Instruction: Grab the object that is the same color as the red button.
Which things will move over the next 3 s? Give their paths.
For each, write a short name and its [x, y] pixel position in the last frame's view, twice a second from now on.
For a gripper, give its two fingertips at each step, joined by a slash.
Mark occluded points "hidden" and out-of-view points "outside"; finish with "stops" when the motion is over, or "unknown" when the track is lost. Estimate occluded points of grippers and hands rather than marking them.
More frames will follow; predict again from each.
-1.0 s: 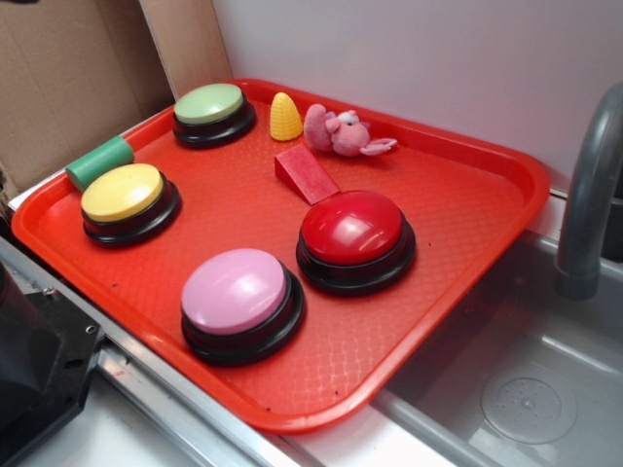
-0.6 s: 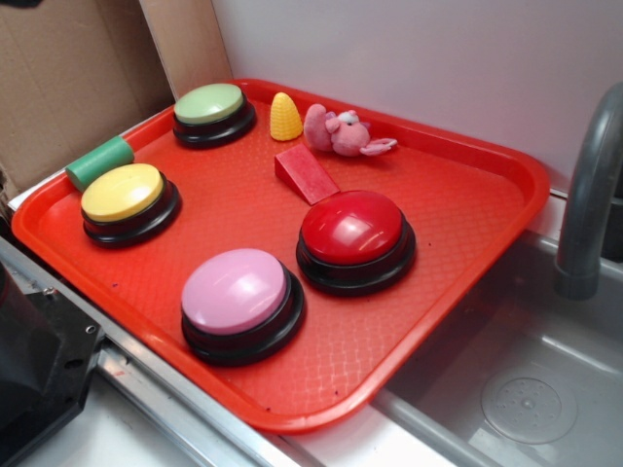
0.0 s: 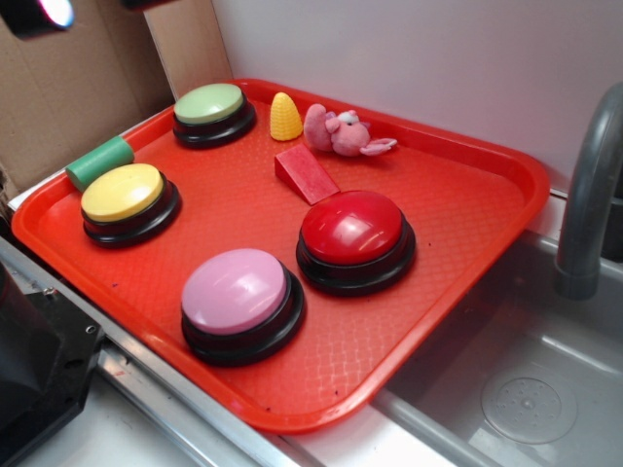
red wedge block: [305, 174] [305, 174] [305, 174] [305, 174] [306, 174] [274, 130] [255, 103]
robot's right gripper: [61, 14]/outside [187, 84]/[267, 53] [252, 154]/[318, 127] [269, 171]/[328, 142] [277, 165]/[320, 141] [261, 132]/[313, 120] [205, 40]/[258, 34]

